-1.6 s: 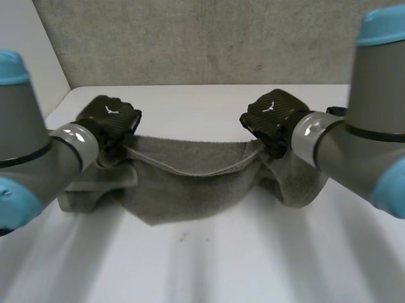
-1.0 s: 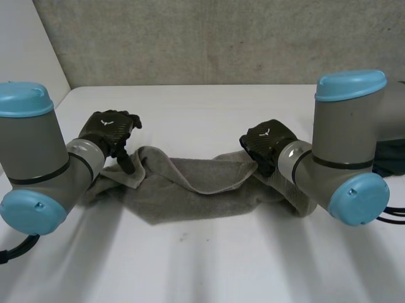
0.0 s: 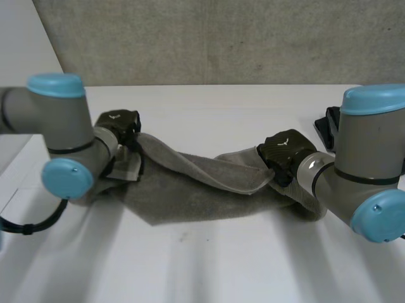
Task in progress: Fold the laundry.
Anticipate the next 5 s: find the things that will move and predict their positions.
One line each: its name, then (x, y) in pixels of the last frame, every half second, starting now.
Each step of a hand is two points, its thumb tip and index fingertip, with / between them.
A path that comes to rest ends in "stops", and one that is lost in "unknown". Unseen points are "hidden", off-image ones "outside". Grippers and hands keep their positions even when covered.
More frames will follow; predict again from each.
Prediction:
gray towel: (192, 184) (190, 183) (188, 182) (195, 96) (198, 89) (196, 158) (198, 158) (198, 163) (198, 173) (201, 182) (207, 188)
left black-gloved robot hand: (135, 148)/(138, 132) (125, 148)/(128, 132) (114, 148)/(118, 131) (93, 96)/(97, 83) (92, 110)/(98, 94) (105, 181)/(111, 157) (90, 183)/(94, 161) (71, 179)/(78, 159) (58, 187)/(65, 167) (62, 199)/(76, 175) (88, 188)/(108, 157)
right black-gloved robot hand: (282, 185)/(268, 166) (289, 190)/(275, 172) (296, 196)/(282, 177) (305, 102)/(295, 80) (305, 98)/(294, 75) (302, 180)/(288, 157) (311, 185)/(299, 162) (310, 203)/(296, 178) (321, 224)/(304, 199) (340, 209)/(320, 185) (334, 195)/(313, 165)

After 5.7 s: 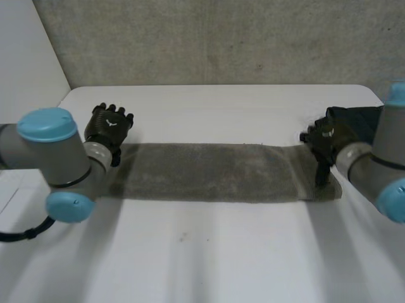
gray towel: (208, 172) (209, 173) (218, 174) (218, 178) (208, 181) (225, 186) (225, 188) (213, 188) (207, 190) (205, 192) (204, 193)
left black-gloved robot hand: (116, 164)/(130, 118) (118, 182)/(128, 131) (115, 181)/(124, 129) (109, 177)/(118, 123) (114, 179)/(125, 125) (129, 184)/(143, 130) (155, 181)/(170, 125) (189, 173)/(204, 116) (194, 204)/(202, 151) (190, 214)/(197, 163) (186, 216)/(193, 165)
right black-gloved robot hand: (320, 185)/(303, 138) (335, 200)/(323, 170) (330, 163)/(320, 139) (245, 148)/(229, 116) (195, 187)/(171, 154) (274, 192)/(254, 164) (287, 188)/(269, 153) (255, 178)/(239, 127) (248, 185)/(234, 135) (242, 192)/(229, 144) (235, 197)/(223, 151)

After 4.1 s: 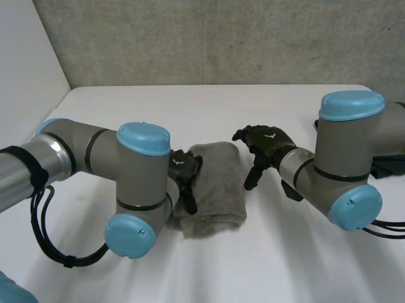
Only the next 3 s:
left black-gloved robot hand: (193, 211)/(200, 161) (189, 214)/(196, 163) (185, 217)/(192, 166) (178, 203)/(189, 149) (171, 160)/(194, 95) (172, 155)/(198, 88) (174, 158)/(200, 91)
right black-gloved robot hand: (248, 187)/(234, 138) (241, 193)/(228, 145) (234, 198)/(221, 152) (235, 192)/(223, 144) (233, 213)/(216, 156) (218, 235)/(200, 182) (216, 218)/(201, 177)

